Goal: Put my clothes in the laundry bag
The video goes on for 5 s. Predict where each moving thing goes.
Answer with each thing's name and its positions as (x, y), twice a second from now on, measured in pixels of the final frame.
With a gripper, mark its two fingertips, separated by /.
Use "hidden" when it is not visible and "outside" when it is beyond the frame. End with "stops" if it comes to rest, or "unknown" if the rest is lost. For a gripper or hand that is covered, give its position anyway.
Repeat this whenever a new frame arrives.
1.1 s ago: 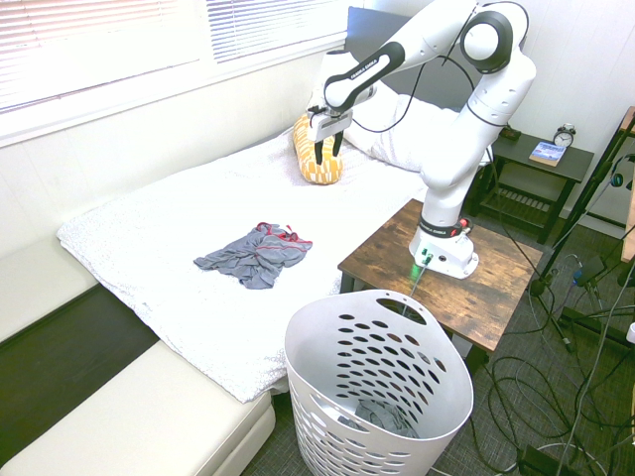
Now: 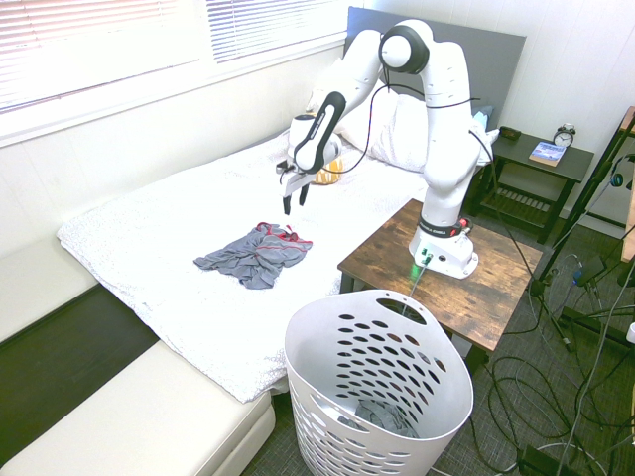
gray shirt with red trim: (257, 255) (257, 255) (257, 255) (257, 255) (257, 255) (256, 254) (255, 251) (255, 234) (272, 227) (335, 254) (366, 279)
robot gripper: (287, 214)/(302, 205) (288, 231)/(301, 222) (288, 247)/(299, 238) (289, 257)/(298, 249) (291, 254)/(297, 249) (291, 245)/(294, 241) (280, 221)/(283, 218) (270, 180)/(273, 178) (282, 158)/(285, 154) (352, 192)/(354, 187) (406, 253)/(405, 247)

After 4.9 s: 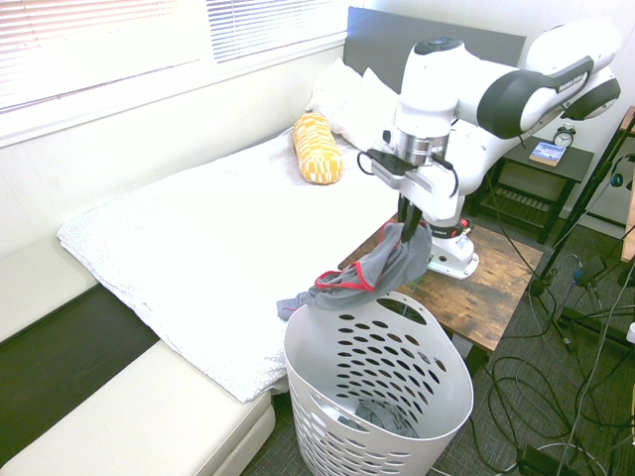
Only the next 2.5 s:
gray shirt with red trim: (367, 273) (361, 316) (358, 322) (357, 344) (357, 378) (357, 412)
robot gripper: (405, 242)/(405, 236) (412, 324)/(409, 317) (412, 338)/(406, 325) (395, 319)/(390, 305) (368, 282)/(366, 270) (340, 245)/(341, 235)

